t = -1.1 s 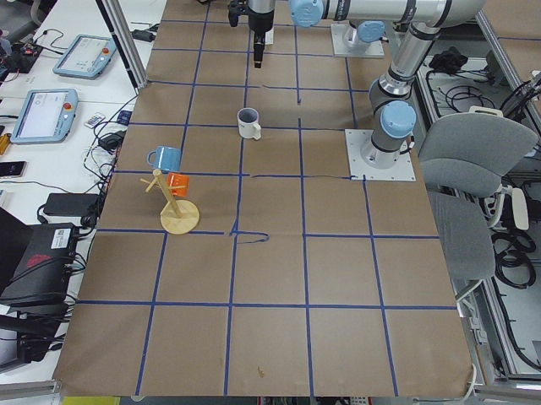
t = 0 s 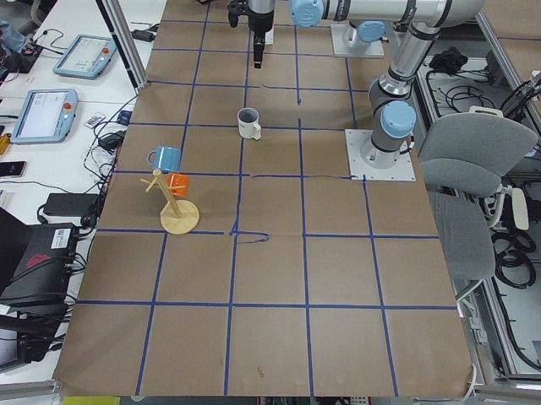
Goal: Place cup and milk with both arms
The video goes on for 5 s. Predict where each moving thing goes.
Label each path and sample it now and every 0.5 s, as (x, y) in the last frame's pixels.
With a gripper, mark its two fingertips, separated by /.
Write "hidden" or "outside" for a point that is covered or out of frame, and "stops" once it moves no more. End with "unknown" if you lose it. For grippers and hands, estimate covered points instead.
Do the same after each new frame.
white mug: (249, 123) (249, 123) (249, 123) (249, 123) (249, 123) (249, 123) (246, 122) (238, 120) (230, 118) (216, 93) (213, 82)
right gripper: (258, 68)/(258, 63) (258, 69)/(258, 64) (258, 70)/(258, 65) (249, 86)/(248, 81) (238, 106)/(236, 101) (240, 125)/(238, 119) (239, 134)/(237, 128) (233, 127)/(232, 121) (228, 120)/(227, 114) (215, 94)/(215, 89) (214, 82)/(213, 76)

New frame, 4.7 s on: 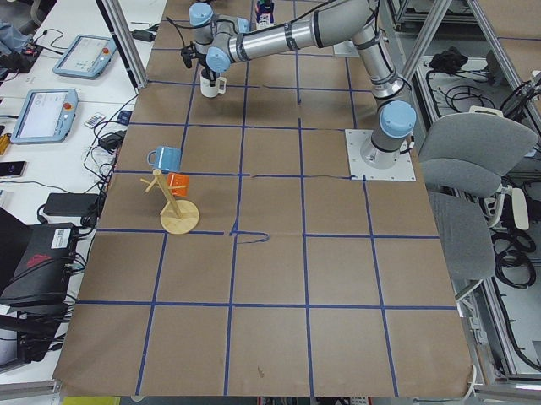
white mug: (211, 84) (214, 81) (217, 78) (220, 75) stops
blue and white milk carton: (265, 21) hidden hidden hidden hidden (226, 25) (220, 40) (220, 48) stops
right gripper: (211, 85)/(211, 79) (215, 81)/(214, 75) (219, 76)/(218, 71) (223, 71)/(222, 66) (242, 71)/(242, 66) (252, 70)/(252, 64) stops
left gripper: (265, 4)/(265, 1) outside outside outside outside (225, 11)/(225, 7) (219, 26)/(219, 21) (219, 34)/(219, 28) outside outside outside

